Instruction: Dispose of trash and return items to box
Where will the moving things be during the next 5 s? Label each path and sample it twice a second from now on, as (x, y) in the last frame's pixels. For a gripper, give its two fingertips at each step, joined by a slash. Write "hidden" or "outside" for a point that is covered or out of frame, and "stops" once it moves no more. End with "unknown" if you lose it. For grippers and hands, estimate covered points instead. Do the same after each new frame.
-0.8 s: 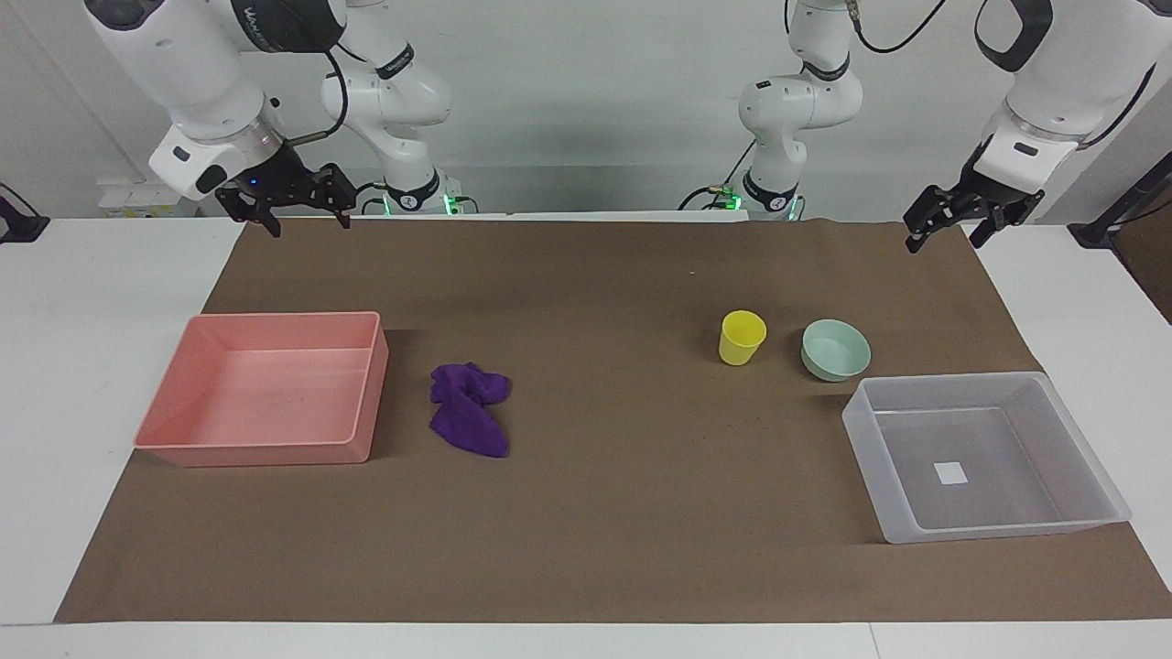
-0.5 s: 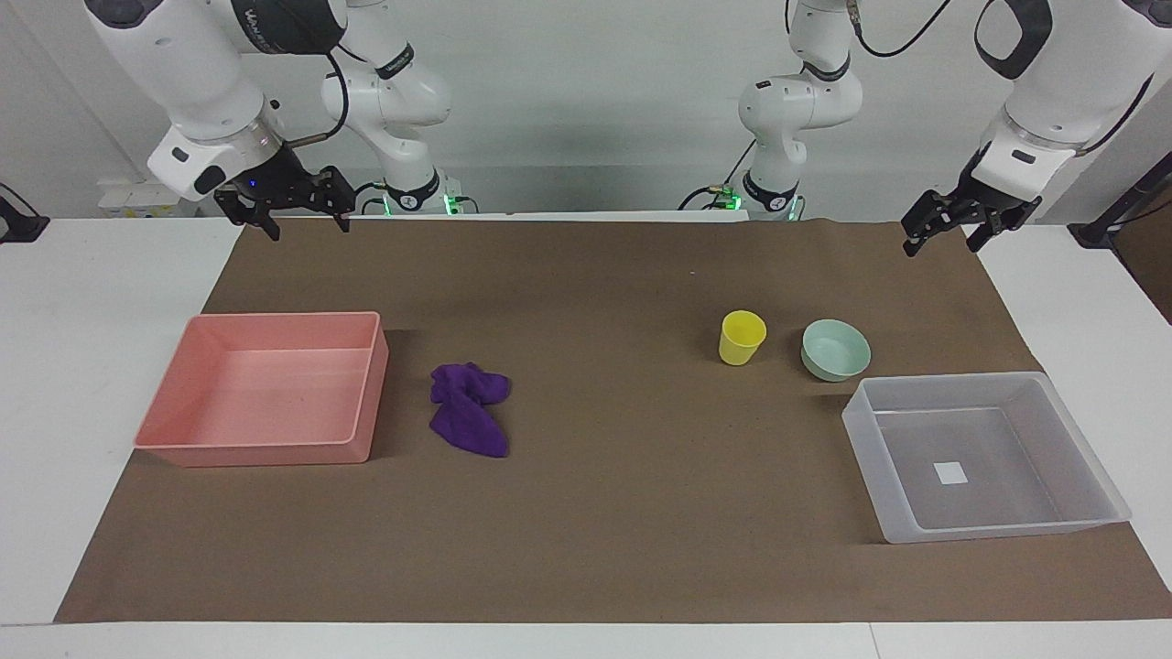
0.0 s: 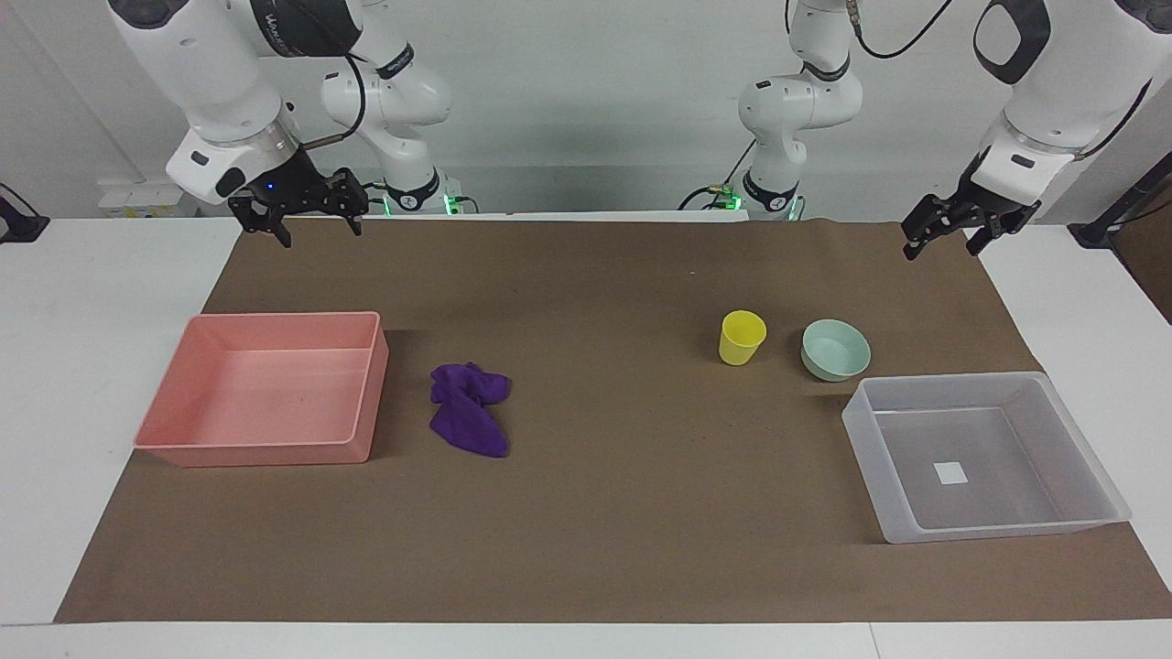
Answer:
purple cloth: (469, 408) (469, 408) (469, 408) (470, 412) (468, 409) (430, 382) (352, 353) (314, 369) (328, 388) stops
pale green bowl: (835, 350) (835, 350) (835, 350) (828, 345) (836, 334) (894, 347) (951, 413) (945, 468) (936, 472) stops
robot's left gripper: (912, 258)/(970, 253) (860, 300)/(909, 294) (827, 330)/(870, 326) (834, 348)/(840, 347) (848, 342)/(854, 342) (909, 334)/(915, 333) (978, 426)/(984, 424) (958, 467)/(963, 465) (968, 447)/(1006, 433) (977, 350)/(1029, 338) (871, 338)/(923, 329)
robot's right gripper: (292, 241)/(356, 230) (330, 261)/(392, 248) (413, 355)/(469, 341) (446, 404)/(493, 392) (463, 399)/(471, 397) (424, 355)/(427, 354) (318, 323)/(322, 323) (305, 352)/(309, 352) (304, 364)/(331, 361) (292, 337)/(348, 331) (288, 280)/(352, 271)

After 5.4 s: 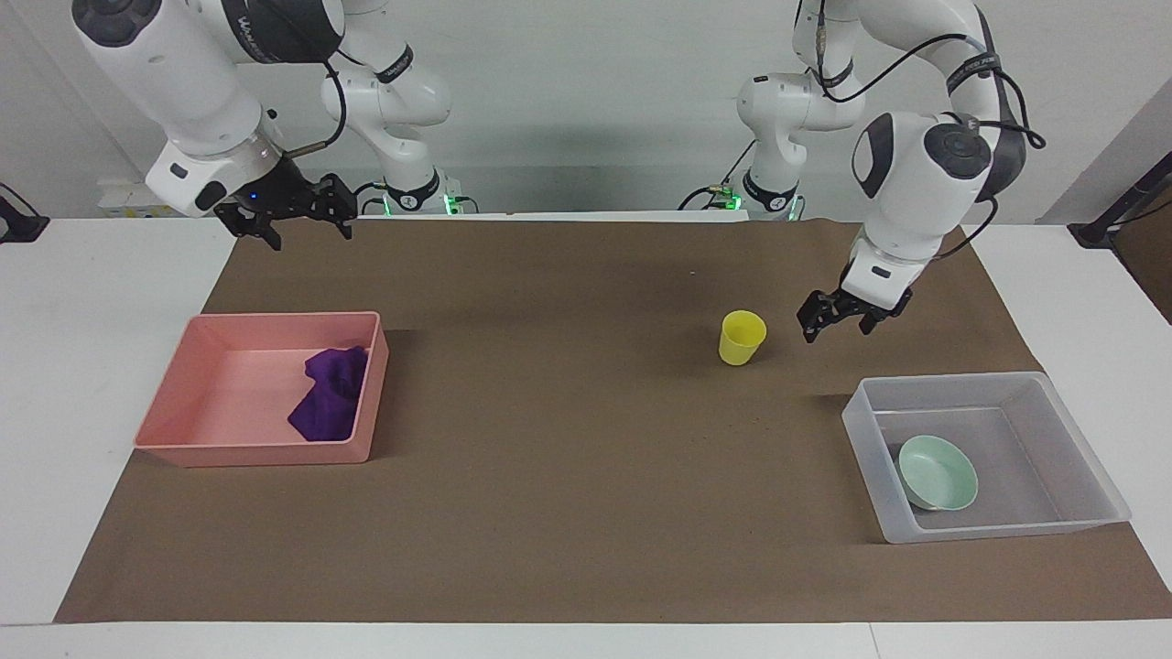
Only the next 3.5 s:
yellow cup: (742, 337) (742, 337) (742, 337) (753, 343) (879, 370) (960, 422) (952, 450) (949, 459)
robot's left gripper: (813, 339)/(864, 330) (745, 333)/(791, 327) (755, 334)/(769, 332) (758, 336)/(760, 336) (901, 343)/(902, 342) (996, 411)/(998, 410) (965, 429)/(966, 428) (967, 427)/(992, 405)

